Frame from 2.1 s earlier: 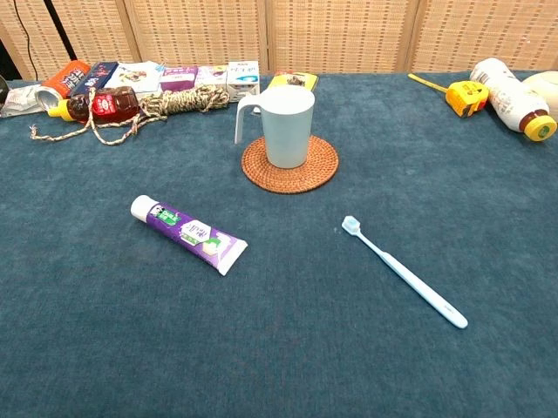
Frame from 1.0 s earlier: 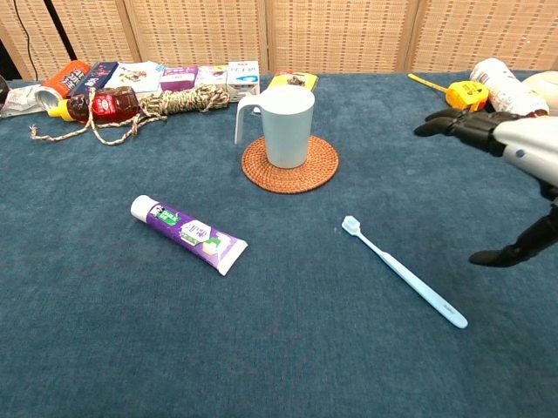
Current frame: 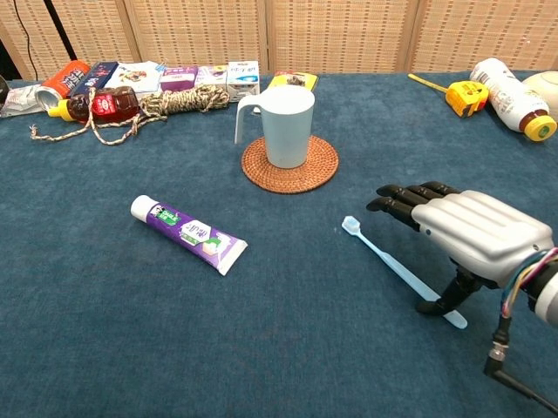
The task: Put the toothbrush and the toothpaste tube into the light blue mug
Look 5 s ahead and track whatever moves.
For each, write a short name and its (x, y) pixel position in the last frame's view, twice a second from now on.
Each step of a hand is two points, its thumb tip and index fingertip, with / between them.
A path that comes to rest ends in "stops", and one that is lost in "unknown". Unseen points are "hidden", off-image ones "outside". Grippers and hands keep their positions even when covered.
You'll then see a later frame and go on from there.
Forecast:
light blue toothbrush: (405, 273) (407, 259) (410, 251) (411, 250) (411, 250) (411, 250) (412, 249) (417, 242) (419, 164) (379, 53) (327, 7)
right robot hand: (418, 307)/(369, 206) (430, 282)/(385, 196) (430, 273)/(398, 216) (425, 265)/(401, 227) (419, 259)/(404, 235) (419, 263)/(405, 241) (420, 259)/(412, 244) (425, 248)/(416, 238) (427, 171)/(418, 159) (401, 55)/(391, 48) outside

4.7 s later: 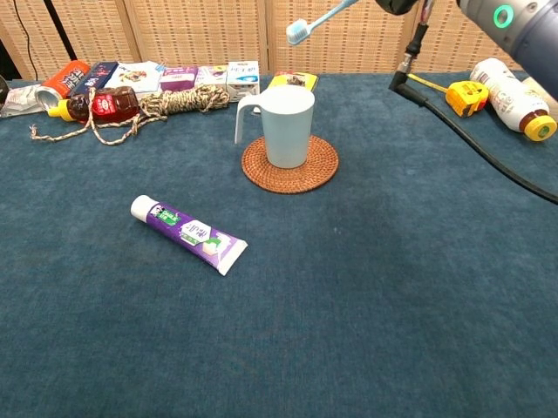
light blue toothbrush: (347, 3) (310, 10) (301, 34) (294, 53) (284, 76) (272, 99) stops
left robot hand: outside outside outside outside outside outside outside (8, 244)/(92, 137) (83, 242)/(161, 159) (157, 250)/(218, 199) (181, 253)/(219, 225)
right robot hand: (381, 2)/(370, 0) outside outside (306, 44)/(292, 39) (307, 49)/(281, 35) (368, 34)/(337, 13) outside outside outside outside outside

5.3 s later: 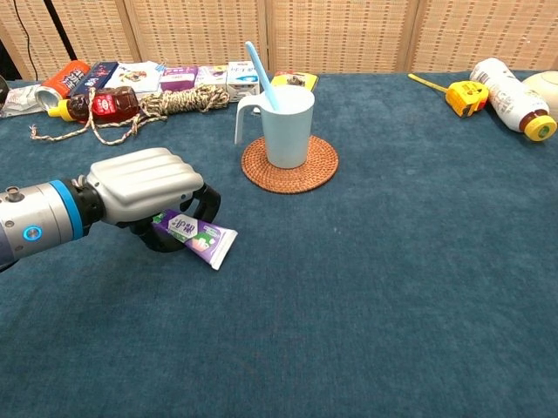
purple toothpaste tube: (178, 227) (186, 202) (222, 90) (256, 8) (279, 16) (290, 34) (296, 46) (299, 49) (305, 54) (307, 57) (297, 81)
left robot hand: (180, 246)/(204, 225) (194, 219)/(212, 192) (219, 160)/(228, 124) outside outside (304, 15)/(298, 1) (312, 34)/(305, 3) (314, 37)/(306, 7) (317, 48)/(309, 16) (318, 50)/(310, 19) (313, 46)/(311, 15)

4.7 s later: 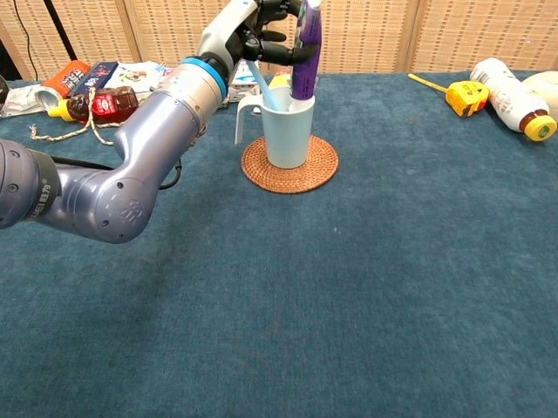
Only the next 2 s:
purple toothpaste tube: (307, 56) (290, 98) stops
left robot hand: (316, 49)/(307, 16) (311, 44)/(314, 15) (308, 30)/(301, 0) outside outside

